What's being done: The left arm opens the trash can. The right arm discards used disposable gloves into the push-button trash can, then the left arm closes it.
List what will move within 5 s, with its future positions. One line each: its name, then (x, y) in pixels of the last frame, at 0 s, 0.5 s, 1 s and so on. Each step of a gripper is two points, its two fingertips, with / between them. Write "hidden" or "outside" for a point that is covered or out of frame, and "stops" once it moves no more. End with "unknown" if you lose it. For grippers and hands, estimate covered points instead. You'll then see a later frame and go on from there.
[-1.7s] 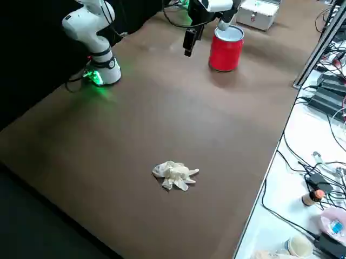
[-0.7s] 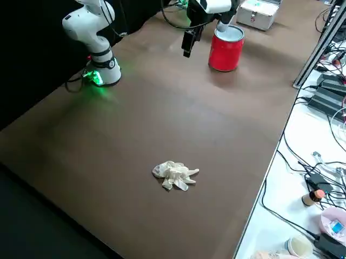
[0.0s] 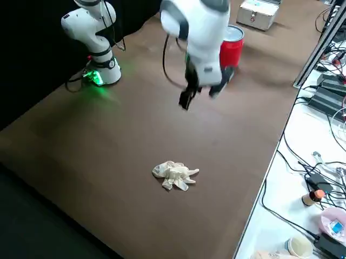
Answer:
white disposable gloves: (175, 175) (175, 175) (175, 175) (174, 176) (174, 176) (182, 158) (190, 136) (199, 114) (212, 84) (220, 61) (224, 47)
left gripper: (185, 110)/(181, 104) (178, 143)/(179, 134) (171, 176)/(176, 165) (170, 181)/(174, 172) (169, 181)/(172, 176) (178, 161)/(180, 156) (188, 137)/(190, 133) (198, 112)/(200, 109) (211, 82)/(213, 79) (220, 60)/(222, 57) (224, 46)/(226, 43)
right gripper: outside outside (225, 20)/(228, 21) (225, 27)/(227, 28) (224, 35)/(226, 36) (225, 33)/(228, 33) (227, 29)/(230, 29) (229, 25)/(231, 25) outside outside outside

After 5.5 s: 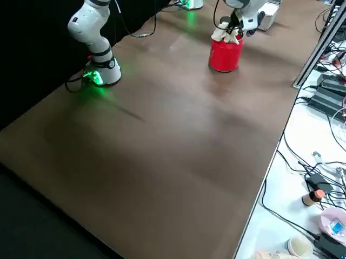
left gripper: (228, 33)/(229, 31) (229, 34)/(230, 31) (229, 35)/(230, 32) (229, 36)/(230, 33) (229, 37)/(231, 34) (229, 38)/(231, 35) (230, 37)/(231, 33) (230, 33)/(232, 29) (229, 40)/(230, 37) (223, 64)/(224, 61) (218, 59)/(225, 48)

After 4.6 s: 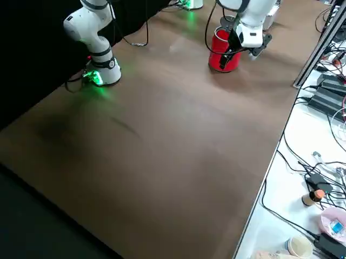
left gripper: (222, 69)/(223, 65) (218, 56)/(225, 44) (216, 40)/(227, 26) (211, 34)/(222, 21) (202, 36)/(214, 23) (199, 36)/(211, 23) (200, 35)/(211, 22) stops
right gripper: outside outside (234, 11)/(236, 11) (232, 15)/(234, 15) (228, 21)/(231, 22) (226, 26)/(228, 26) (224, 29)/(227, 30) (224, 32)/(226, 32) (223, 33)/(225, 34) stops

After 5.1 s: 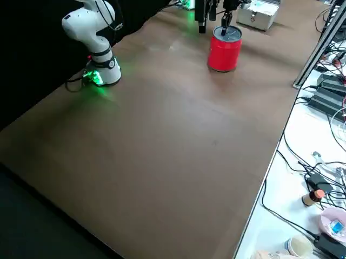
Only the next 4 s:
left gripper: (202, 33)/(212, 21) (200, 36)/(211, 23) (198, 39)/(209, 26) (196, 42)/(208, 28) stops

